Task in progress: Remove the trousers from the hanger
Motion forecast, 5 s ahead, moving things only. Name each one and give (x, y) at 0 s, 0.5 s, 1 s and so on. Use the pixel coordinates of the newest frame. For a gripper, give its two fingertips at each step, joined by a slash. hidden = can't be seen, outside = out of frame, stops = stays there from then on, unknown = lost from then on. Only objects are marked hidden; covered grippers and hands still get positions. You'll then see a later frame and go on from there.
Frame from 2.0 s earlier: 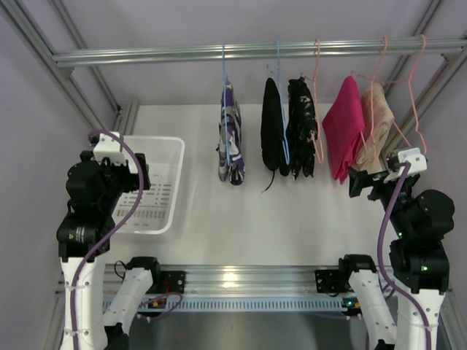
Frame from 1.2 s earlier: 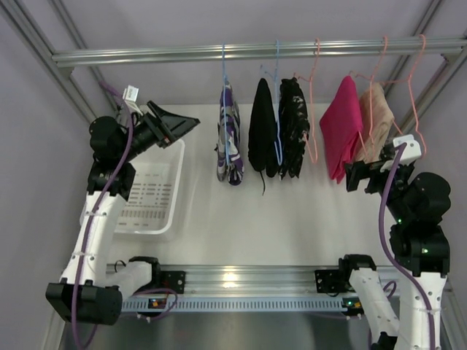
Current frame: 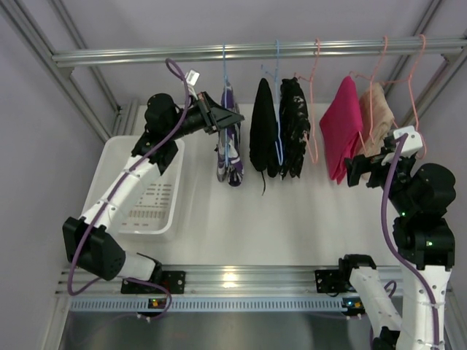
purple camouflage trousers: (230, 137) (231, 133) (224, 141) (225, 151) (238, 163) (235, 172) (226, 149) (227, 152) (232, 153) (234, 150) (233, 146)
light blue hanger: (225, 106) (225, 101) (221, 115) (221, 132) (227, 140) (223, 137) (212, 124) (212, 125) (215, 131) (217, 140) (217, 130)
robot's left gripper: (244, 117)/(244, 117) (242, 112)/(242, 111) (236, 117)/(236, 117) (236, 146)/(236, 146) (235, 150)/(235, 150) (231, 149)/(231, 149) (218, 133)/(218, 133) (218, 134)/(218, 134) (218, 138)/(219, 139) (163, 129)/(188, 146) (180, 167)/(204, 187)
robot's right gripper: (346, 157)/(381, 148) (338, 156)/(370, 144) (329, 146)/(356, 135) (286, 125)/(302, 118) (240, 123)/(249, 121) (219, 121)/(228, 121) (218, 120)/(226, 120) (196, 119)/(203, 119) (190, 115)/(191, 115) (192, 136)/(193, 137) (194, 114)/(194, 114)

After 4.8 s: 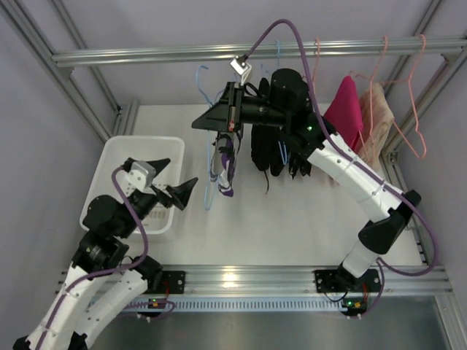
purple camouflage trousers: (228, 147) (243, 144) (234, 143) (235, 143) (235, 144) (233, 146) (231, 147) (240, 158) (241, 154) (240, 151) (238, 151)
light blue hanger: (215, 135) (222, 120) (220, 122) (221, 122) (225, 122) (233, 126) (241, 128) (247, 114) (246, 110) (245, 108) (244, 114)
robot's left gripper: (172, 159)/(197, 177) (193, 159)/(215, 179) (203, 160)/(222, 182) (208, 146)/(229, 165) (216, 140)/(234, 158) (221, 141)/(223, 143) (216, 143)/(218, 145) (224, 155)/(226, 158) (227, 154)/(232, 163) (227, 153)/(228, 156) (223, 140)/(225, 143)
robot's right gripper: (193, 125)/(193, 125) (195, 108)/(196, 108) (195, 113)/(195, 113) (195, 112)/(195, 112) (193, 113)/(193, 113) (199, 126)/(199, 126) (230, 122)/(230, 122) (230, 101)/(230, 101) (228, 98)/(228, 98) (228, 97)/(228, 97) (230, 103)/(230, 103)

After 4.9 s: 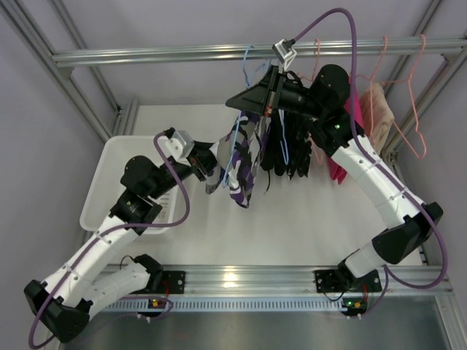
purple camouflage trousers: (239, 152) (231, 150) (217, 130) (167, 109) (139, 134) (147, 170) (173, 192) (180, 201) (178, 203) (174, 207) (173, 208)
light blue hanger: (244, 113) (244, 122) (243, 124) (239, 126) (237, 128) (237, 128) (241, 128) (257, 125) (268, 129) (278, 128) (287, 127)
robot's left gripper: (225, 144)/(227, 146) (211, 130)/(213, 132) (201, 106)/(204, 108) (140, 42)/(145, 44) outside (39, 29)/(46, 30) (106, 93)/(110, 94) (111, 159)/(114, 160) (105, 168)/(136, 177) (124, 139)/(151, 163) (167, 163)/(172, 196)
robot's right gripper: (227, 102)/(227, 103) (236, 110)/(236, 110) (237, 127)/(238, 127) (229, 142)/(229, 142) (228, 145)/(228, 145) (228, 145)/(228, 145) (232, 144)/(232, 143) (245, 130)/(246, 130) (253, 134)/(253, 133) (259, 134)/(260, 134) (281, 132)/(281, 131)

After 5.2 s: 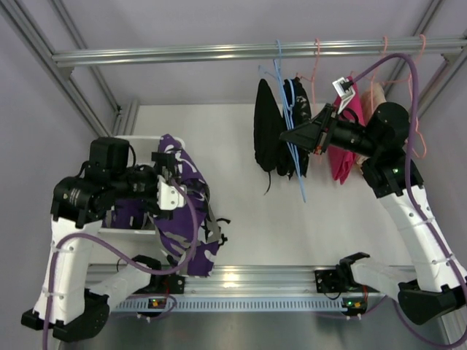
purple camouflage trousers: (173, 208) (171, 206) (172, 206) (175, 203) (188, 186) (160, 179) (142, 191) (136, 184) (124, 186) (116, 198) (131, 203)
white plastic basket: (134, 185) (134, 185) (134, 185) (136, 187) (149, 195) (150, 196) (145, 198) (141, 201) stops
robot's left gripper: (183, 164)/(182, 199) (224, 181)/(208, 208) (216, 176)/(199, 197) (212, 180)/(211, 181) (150, 128)/(151, 129) (71, 141)/(72, 141) (39, 140)/(40, 140) (33, 127)/(34, 126) (17, 119)/(18, 118) (3, 108)/(5, 107) (115, 144)/(116, 144)
robot's right gripper: (281, 134)/(282, 134) (285, 134)/(285, 133) (286, 135)/(286, 135) (288, 134)/(288, 134) stops

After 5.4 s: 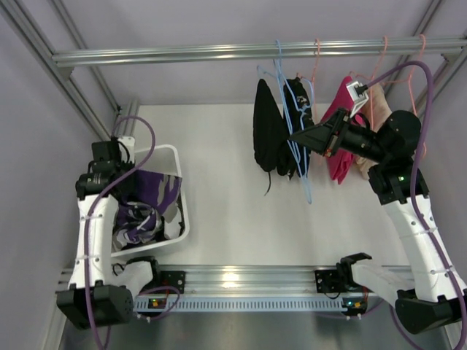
purple camouflage trousers: (144, 207) (146, 206) (147, 204) (142, 198) (138, 197) stops
light blue hanger: (296, 128) (296, 128) (296, 128) (296, 128) (296, 128) (288, 130) (263, 134) (241, 134) (235, 130) (234, 125) (231, 110)
white plastic basket: (140, 201) (140, 201) (140, 201) (137, 195) (135, 191) stops
robot's left gripper: (127, 187)/(128, 187) (122, 193)/(123, 194) (117, 179)/(117, 179) (116, 161)/(117, 161) (94, 128)/(113, 151) (94, 115)/(130, 132) (150, 143)/(170, 159) (150, 127)/(165, 134) (211, 142)/(227, 152) (231, 149)/(235, 152) (230, 144)/(230, 144)
robot's right gripper: (291, 135)/(292, 135) (291, 136)/(291, 136) (291, 137)/(292, 136) (291, 137)/(292, 136) (291, 136)/(292, 136) (279, 139)/(279, 139) (252, 144)/(253, 144) (221, 138)/(222, 138) (223, 124)/(223, 124) (219, 126)/(219, 126) (221, 120)/(238, 128)

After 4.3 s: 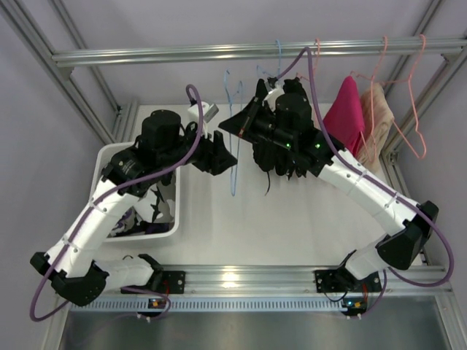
light blue hanger: (235, 131) (232, 116) (229, 101) (223, 93) (212, 98) (206, 103) (204, 102) (201, 102) stops
robot's left gripper: (223, 153)/(236, 161) (232, 146)/(232, 146) (227, 130)/(227, 130) (228, 108)/(228, 108) (217, 109)/(217, 108) (207, 107)/(218, 106) (173, 101)/(202, 109) (152, 104)/(184, 115) (156, 110)/(188, 121) (159, 112)/(190, 124) (181, 122)/(206, 142)
robot's right gripper: (220, 125)/(220, 126) (217, 124)/(224, 128) (248, 123)/(266, 121) (266, 131)/(288, 115) (274, 124)/(299, 112) (272, 118)/(298, 111) (277, 100)/(293, 96) (268, 106)/(282, 104) (255, 115)/(258, 116) (257, 110)/(258, 110) (267, 109)/(267, 109)

